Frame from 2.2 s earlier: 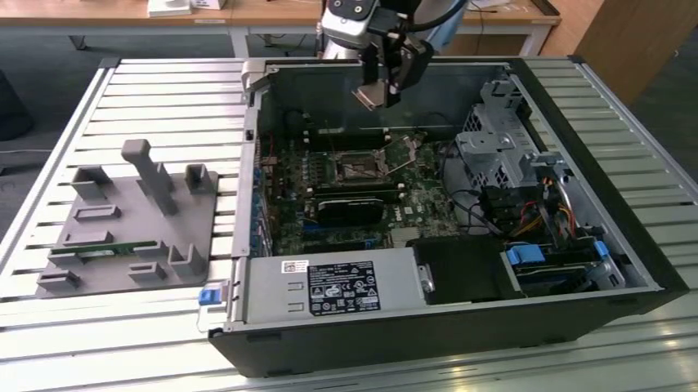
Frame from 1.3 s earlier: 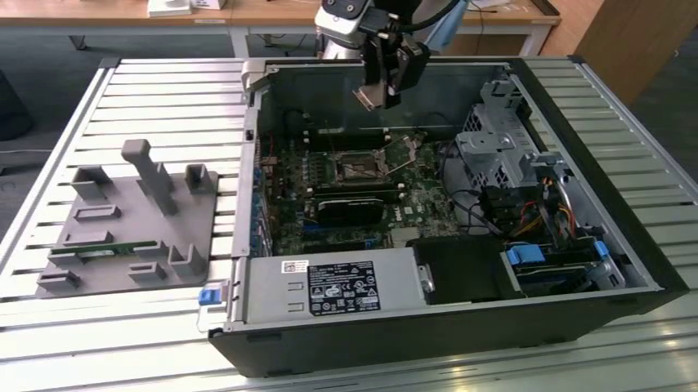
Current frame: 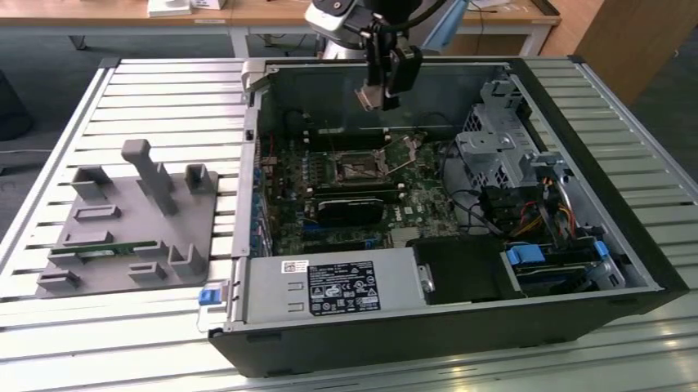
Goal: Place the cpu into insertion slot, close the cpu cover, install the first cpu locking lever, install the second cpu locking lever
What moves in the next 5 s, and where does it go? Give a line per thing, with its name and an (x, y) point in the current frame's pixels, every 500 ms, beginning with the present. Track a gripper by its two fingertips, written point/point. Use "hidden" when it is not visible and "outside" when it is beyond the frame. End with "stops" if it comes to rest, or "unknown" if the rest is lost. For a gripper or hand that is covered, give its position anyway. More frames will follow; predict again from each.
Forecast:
square silver CPU: (374, 97) (374, 99) (374, 101) (374, 103) (374, 105) (373, 109) (372, 113) (372, 117) (371, 120) stops
gripper: (388, 115)/(376, 95) (387, 116)/(377, 95) (386, 117)/(378, 97) (385, 121)/(377, 100) (383, 123)/(376, 103) (381, 126)/(375, 106) (381, 130)/(374, 110) (380, 135)/(373, 115) (380, 138)/(374, 118) stops

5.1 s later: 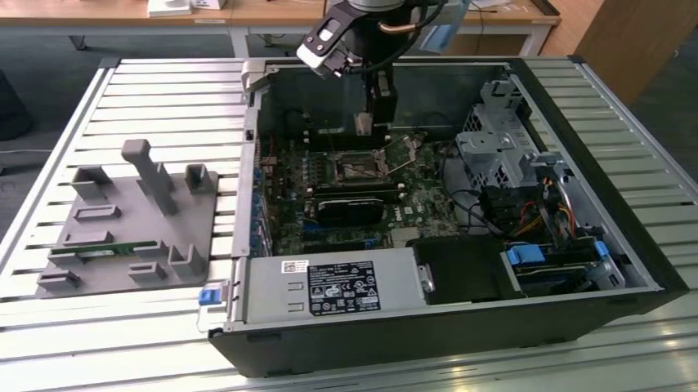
square silver CPU: (370, 124) (369, 127) (368, 131) (367, 134) (366, 137) (366, 140) (366, 143) (365, 146) (365, 149) stops
gripper: (378, 142)/(373, 122) (377, 145)/(372, 125) (376, 148)/(371, 128) (375, 151)/(370, 131) (375, 154)/(370, 135) (374, 158)/(369, 138) (373, 161)/(368, 142) (373, 164)/(368, 145) (372, 166)/(368, 148) stops

